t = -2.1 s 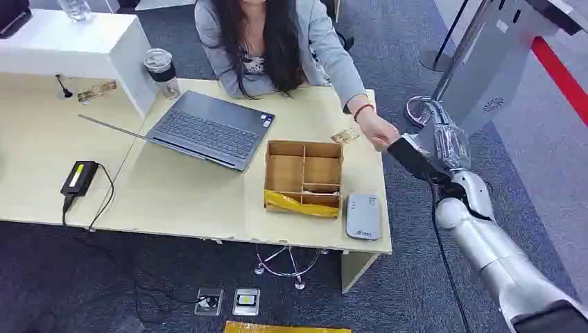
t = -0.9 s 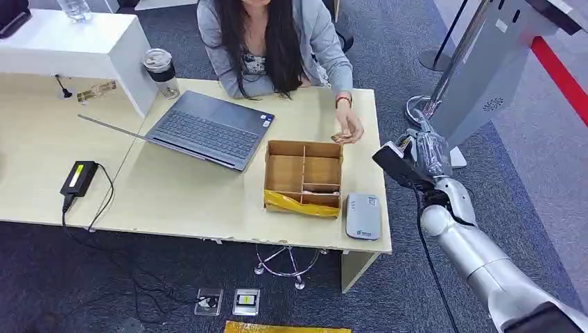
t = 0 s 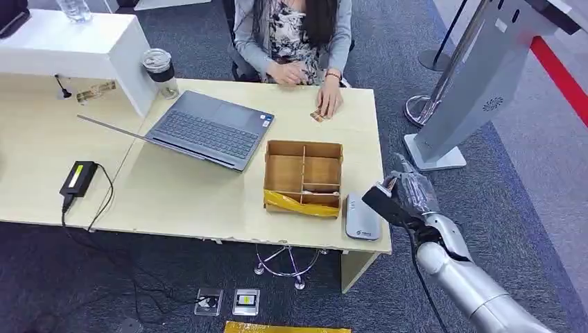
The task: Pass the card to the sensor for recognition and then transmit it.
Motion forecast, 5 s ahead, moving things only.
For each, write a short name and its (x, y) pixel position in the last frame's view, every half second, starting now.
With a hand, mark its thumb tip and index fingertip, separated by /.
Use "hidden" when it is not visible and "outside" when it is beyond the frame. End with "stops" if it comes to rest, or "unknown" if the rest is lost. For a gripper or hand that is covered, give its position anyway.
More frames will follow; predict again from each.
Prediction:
yellow patterned card: hidden hidden hidden hidden hidden hidden hidden hidden (306, 109) (298, 112) (292, 113)
robot hand: (382, 184)/(397, 155) (378, 197)/(387, 171) (372, 205)/(380, 181) (368, 203)/(372, 179) (370, 182)/(375, 158) (372, 142)/(380, 115) (357, 112)/(364, 82) (332, 121)/(340, 92) (321, 132)/(330, 97) (341, 152)/(347, 119) (355, 171)/(362, 132)
human hand on the left: (301, 69)/(306, 79) (274, 86)/(270, 95) (273, 86)/(269, 95) (274, 86)/(271, 94) outside outside (322, 54)/(321, 70) (333, 116)/(330, 132) (314, 106)/(308, 123) (291, 95)/(284, 110) (283, 93)/(276, 105)

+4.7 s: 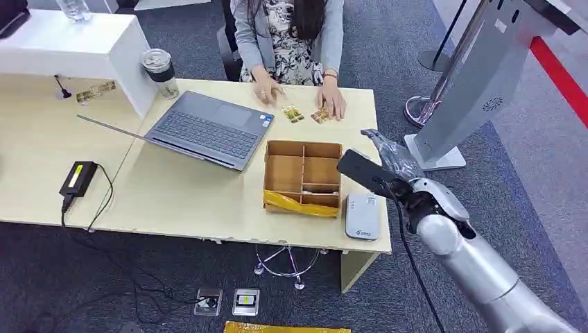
robot hand: (356, 161)/(362, 132) (355, 178)/(362, 133) (341, 190)/(351, 140) (319, 199)/(332, 151) (308, 209)/(319, 158) (313, 206)/(324, 157) (316, 207)/(327, 159) (317, 209)/(328, 163) (317, 211)/(328, 166) (319, 211)/(331, 167) (323, 208)/(335, 164)

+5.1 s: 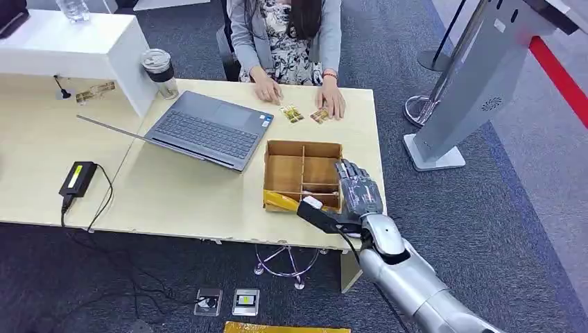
yellow patterned card: hidden hidden hidden hidden hidden hidden hidden hidden hidden (309, 100) (301, 120)
robot hand: (323, 207)/(336, 164) (322, 205)/(334, 161) (312, 208)/(324, 162) (311, 210)/(320, 166) (314, 202)/(316, 182) (315, 198)/(314, 188) (316, 159)/(316, 147) (313, 113)/(309, 103) (305, 108)/(302, 80) (295, 121)/(300, 63) (385, 98)/(397, 49)
human hand on the left: (281, 93)/(278, 104) (281, 93)/(278, 104) (281, 93)/(278, 104) (281, 93)/(278, 104) (281, 93)/(278, 104) (281, 93)/(278, 104) (284, 92)/(282, 103) (299, 90)/(301, 98) (309, 89)/(310, 101) (311, 89)/(307, 112) (299, 97)/(290, 109)

